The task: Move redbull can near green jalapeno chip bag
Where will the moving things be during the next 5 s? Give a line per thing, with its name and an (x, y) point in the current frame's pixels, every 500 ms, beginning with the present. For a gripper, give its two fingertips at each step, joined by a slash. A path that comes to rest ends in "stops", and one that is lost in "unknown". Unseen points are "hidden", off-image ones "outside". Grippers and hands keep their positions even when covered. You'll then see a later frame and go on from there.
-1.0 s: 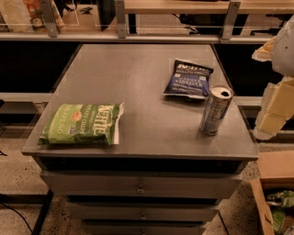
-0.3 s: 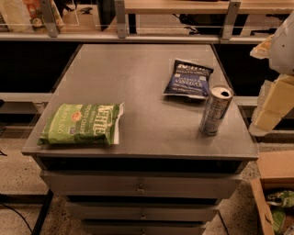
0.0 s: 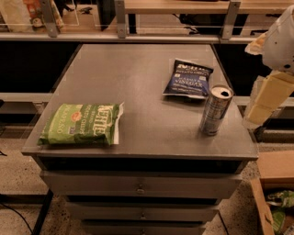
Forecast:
silver Red Bull can: (216, 110) (216, 110) (216, 110) (216, 110) (216, 110) (214, 108) (213, 106) (208, 104) (191, 102) (170, 99) (149, 96)
robot gripper with yellow fingers: (250, 124)/(248, 50) (241, 120)/(240, 54) (234, 119)/(233, 59) (228, 120)/(226, 64) (221, 121)/(220, 67) (216, 116)/(211, 83) (213, 109)/(210, 87) (208, 108)/(205, 86) (193, 107)/(190, 84) (172, 103)/(169, 81) (151, 100)/(147, 78)

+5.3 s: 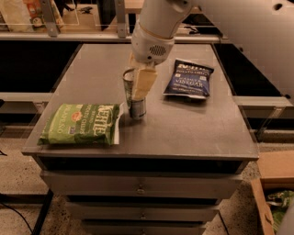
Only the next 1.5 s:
silver Red Bull can: (135, 94) (133, 96) (130, 99) (131, 98)
robot gripper with yellow fingers: (137, 97)/(133, 76) (134, 100)/(131, 78) (132, 102)/(129, 80) (139, 110)/(124, 68)

